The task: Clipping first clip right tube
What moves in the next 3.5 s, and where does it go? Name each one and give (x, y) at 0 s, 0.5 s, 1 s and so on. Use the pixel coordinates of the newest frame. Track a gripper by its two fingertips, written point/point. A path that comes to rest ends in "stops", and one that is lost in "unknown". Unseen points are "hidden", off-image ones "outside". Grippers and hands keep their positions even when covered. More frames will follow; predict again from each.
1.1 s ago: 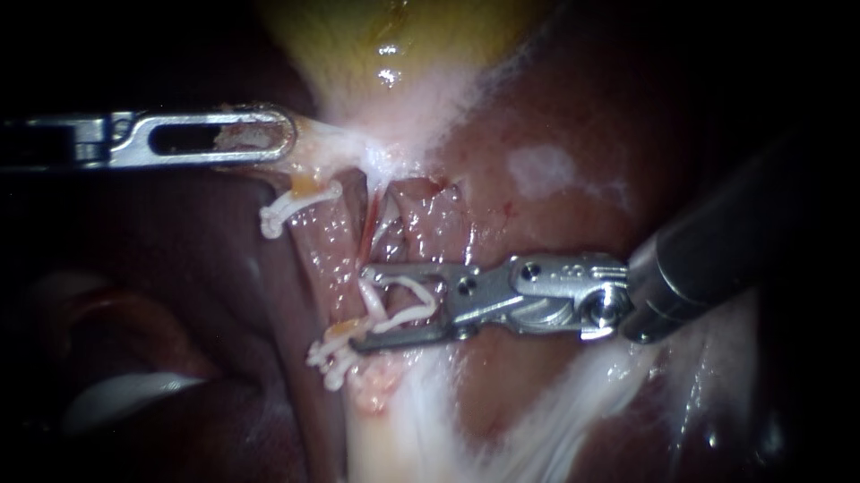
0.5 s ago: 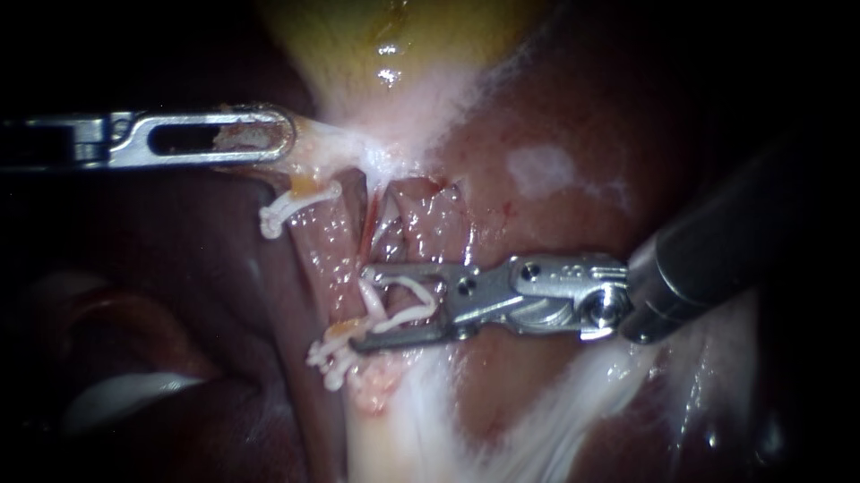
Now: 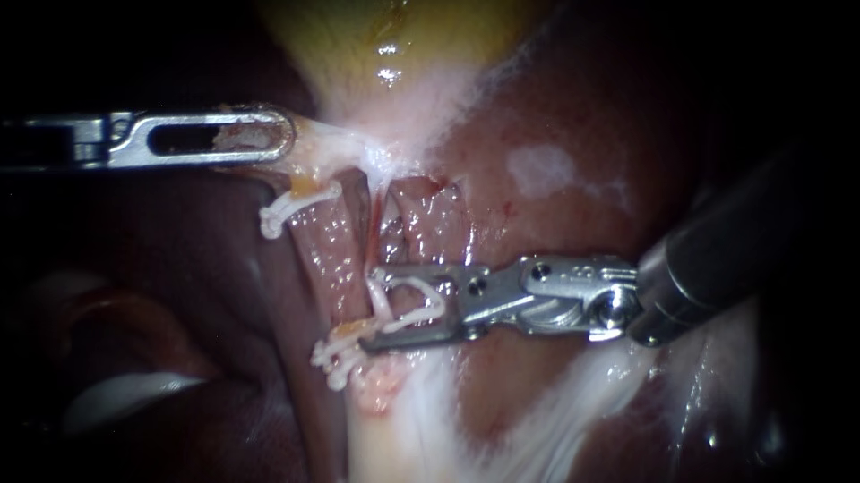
white surgical clip: (411, 305) (420, 302) (428, 300) (432, 301) (416, 313) (405, 320) (397, 322) (388, 325)
thin reddish tube: (374, 251) (383, 252) (392, 253) (399, 254) (399, 255) (394, 256) stops
right gripper: (374, 274)/(363, 345) (382, 271)/(372, 342) (391, 269)/(381, 339) (393, 271)/(386, 340) (373, 288)/(373, 356) (359, 301)/(363, 359) (350, 310)/(351, 351) (340, 320)/(338, 343)

